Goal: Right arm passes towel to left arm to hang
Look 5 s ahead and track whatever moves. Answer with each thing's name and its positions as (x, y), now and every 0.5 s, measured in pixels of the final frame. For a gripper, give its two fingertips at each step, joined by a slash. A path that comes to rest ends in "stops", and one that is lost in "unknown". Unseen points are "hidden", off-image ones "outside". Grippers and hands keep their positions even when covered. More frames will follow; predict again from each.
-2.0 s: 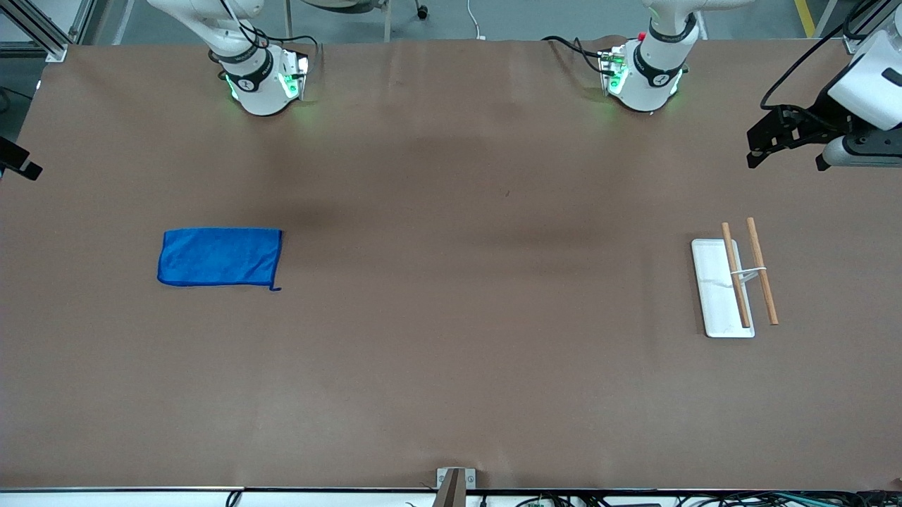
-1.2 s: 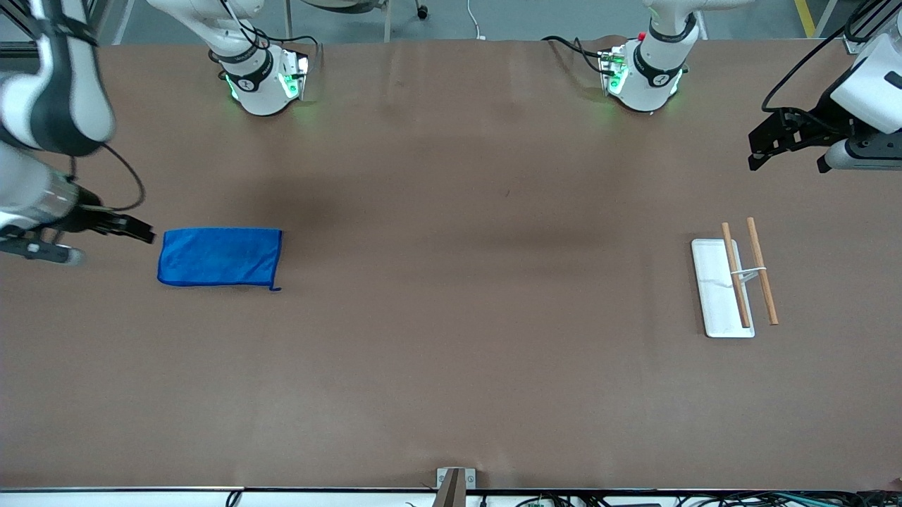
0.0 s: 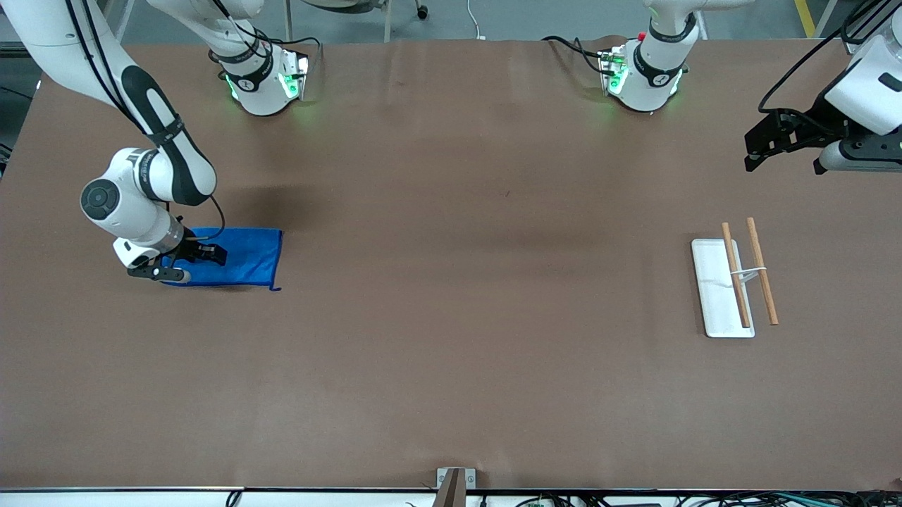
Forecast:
blue towel: (220, 258) (224, 257) (225, 256) (247, 258) (325, 248) (419, 223) (474, 201) (505, 192) (519, 192) stops
robot's left gripper: (750, 167)/(812, 170) (726, 166)/(785, 173) (683, 164)/(731, 177) (660, 154)/(703, 170) (635, 169)/(669, 189) (603, 198)/(615, 219) (567, 216)/(560, 234) (533, 209)/(519, 224) (544, 198)/(523, 209) (552, 199)/(532, 208) (543, 200)/(530, 205)
robot's right gripper: (191, 258)/(219, 261) (203, 258)/(213, 259) (203, 253)/(205, 253) (208, 256)/(210, 256) (317, 247)/(319, 247) (410, 217)/(412, 216) (470, 189)/(471, 189) (506, 182)/(507, 181) (513, 189)/(514, 189) stops

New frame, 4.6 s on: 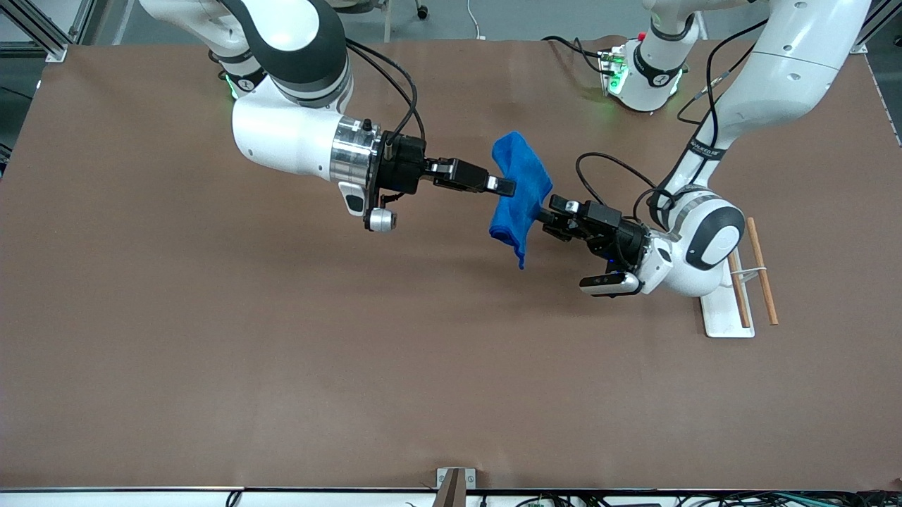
blue towel: (519, 193) (522, 198) (525, 203) (545, 213) (580, 227) (615, 241) (673, 258) (704, 257) (720, 264) (740, 263) (755, 261)
robot's left gripper: (551, 200)/(531, 208) (541, 201)/(532, 205) (545, 207)/(545, 208) (562, 209)/(561, 210) (593, 204)/(593, 205) (646, 219)/(646, 219) (693, 234)/(694, 234) (729, 243)/(729, 242) (746, 247)/(747, 246) (778, 246)/(779, 245) (814, 244)/(815, 243)
robot's right gripper: (513, 189)/(514, 189) (513, 189)/(514, 189) (513, 190)/(514, 189) (458, 231)/(473, 229) (294, 284)/(326, 280) (136, 276)/(179, 280) (32, 199)/(80, 211) outside/(37, 166) outside/(33, 172) outside/(35, 165) outside/(36, 163)

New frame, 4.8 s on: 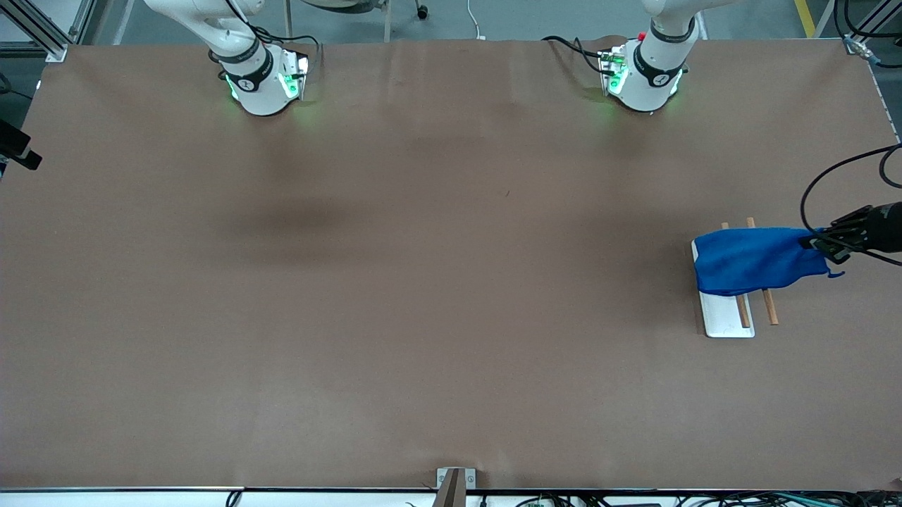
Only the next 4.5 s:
blue towel: (755, 261) (755, 262) (754, 263) (753, 265) (744, 265) (735, 265) stops
robot's left gripper: (800, 243)/(801, 243) (817, 250)/(818, 249) (815, 252)/(816, 251) (817, 257)/(827, 251) (854, 271)/(892, 257) (878, 264)/outside (832, 215)/(892, 209) (764, 183)/(827, 182) (756, 160)/(818, 156) unknown

